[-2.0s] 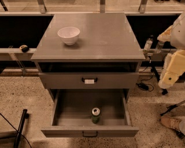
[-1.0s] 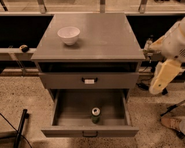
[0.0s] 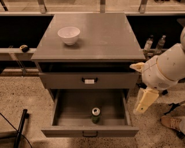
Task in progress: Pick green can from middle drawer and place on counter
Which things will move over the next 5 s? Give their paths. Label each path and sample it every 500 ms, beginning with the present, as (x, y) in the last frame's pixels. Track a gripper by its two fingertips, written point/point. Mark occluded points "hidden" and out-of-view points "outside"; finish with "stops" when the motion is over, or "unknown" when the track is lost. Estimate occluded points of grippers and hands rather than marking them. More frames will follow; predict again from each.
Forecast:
robot gripper: (130, 66)/(136, 113) (120, 88)/(121, 129) (114, 91)/(114, 127) (113, 89)/(108, 125) (107, 89)/(101, 124) (102, 92)/(96, 125) (97, 96)/(94, 127) (95, 99)/(93, 129) (94, 102)/(92, 129) (96, 101)/(92, 127) (100, 100)/(95, 123)

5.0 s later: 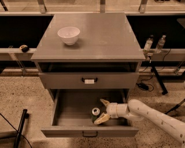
green can: (96, 115) (94, 113) (94, 110) (97, 107) (108, 95) (119, 81) (126, 73) (125, 74) (123, 71) (121, 58) (122, 41)
robot gripper: (100, 100)/(95, 123) (94, 104)/(91, 118) (92, 103)/(89, 114) (95, 100)/(92, 111) (105, 87)/(104, 99) (116, 73)/(116, 85) (122, 66)/(123, 78) (121, 66)/(122, 79) (118, 63)/(120, 77) (115, 50)/(119, 64) (119, 33)/(119, 46)

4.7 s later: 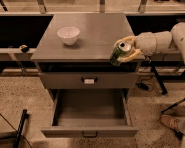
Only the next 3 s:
green can: (120, 53) (122, 35) (117, 31) (112, 34) (112, 34) (110, 38) (109, 38)
robot gripper: (114, 45)/(118, 60) (121, 26)/(119, 39) (116, 22)/(113, 34) (110, 25)/(106, 35) (110, 25)/(106, 35) (108, 29)/(104, 40) (106, 28)/(103, 46)

